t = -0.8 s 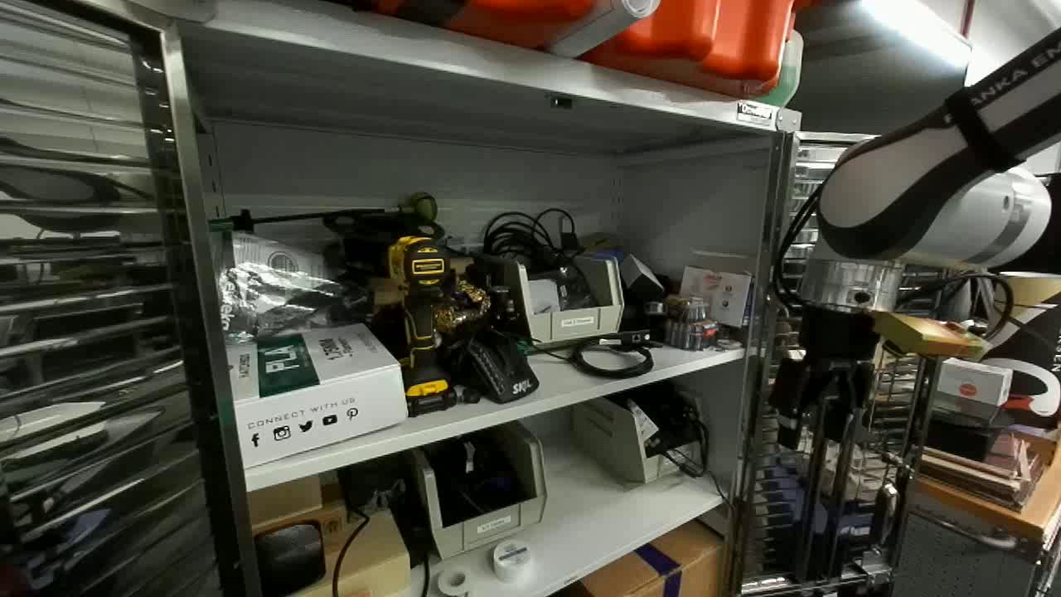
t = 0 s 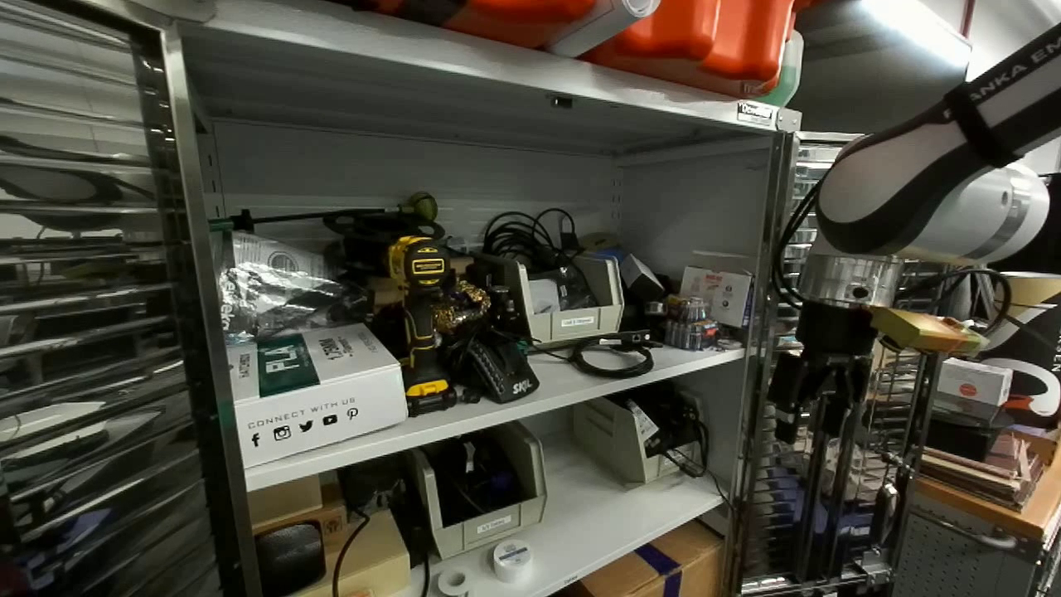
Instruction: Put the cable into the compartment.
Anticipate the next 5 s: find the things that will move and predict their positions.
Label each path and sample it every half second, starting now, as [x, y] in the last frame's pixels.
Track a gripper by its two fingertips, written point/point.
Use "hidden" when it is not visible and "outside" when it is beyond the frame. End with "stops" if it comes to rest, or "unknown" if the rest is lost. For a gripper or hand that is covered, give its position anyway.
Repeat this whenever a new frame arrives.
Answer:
coiled black cable: [612, 358] [612, 358] [612, 358] [612, 358] [612, 358] [612, 358] [617, 357] [629, 358] [637, 351] [620, 322] [580, 285]
gripper: [829, 436]/[786, 443] [818, 429]/[771, 430] [763, 395]/[714, 391] [700, 361]/[652, 356] [696, 357]/[649, 355] [678, 363]/[632, 363] [663, 364]/[639, 364] [667, 363]/[661, 363] [679, 351]/[673, 351] [660, 321]/[655, 320] [616, 295]/[611, 294]

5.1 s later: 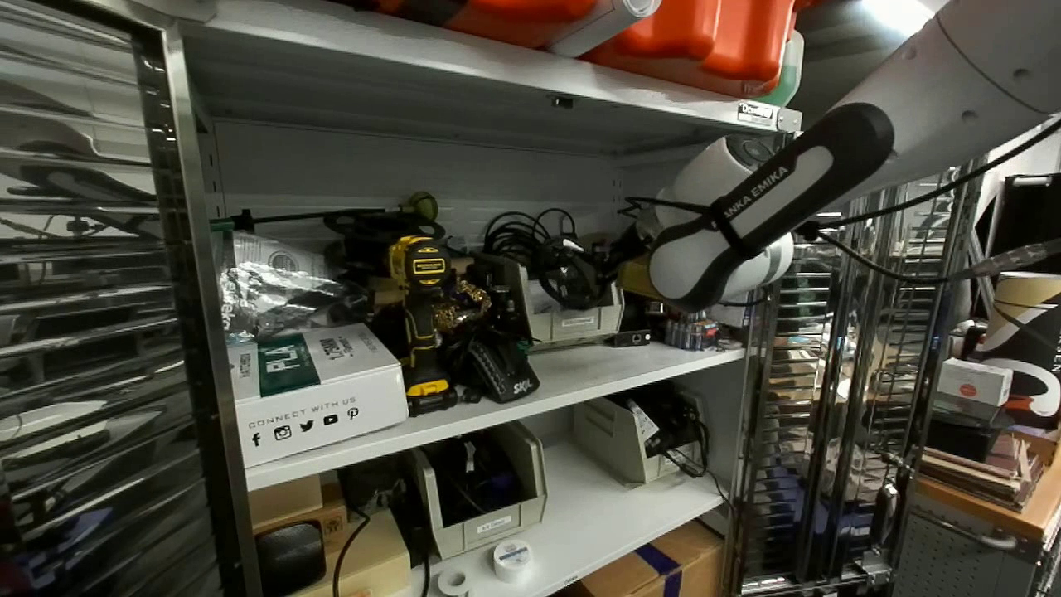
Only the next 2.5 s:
coiled black cable: [569, 275] [551, 263] [555, 270] [558, 274] [560, 278] [562, 282]
gripper: [602, 284]/[597, 282] [579, 271]/[574, 270] [572, 288]/[565, 288] [566, 277]/[534, 274] [601, 276]/[557, 278] [642, 303]/[596, 313]

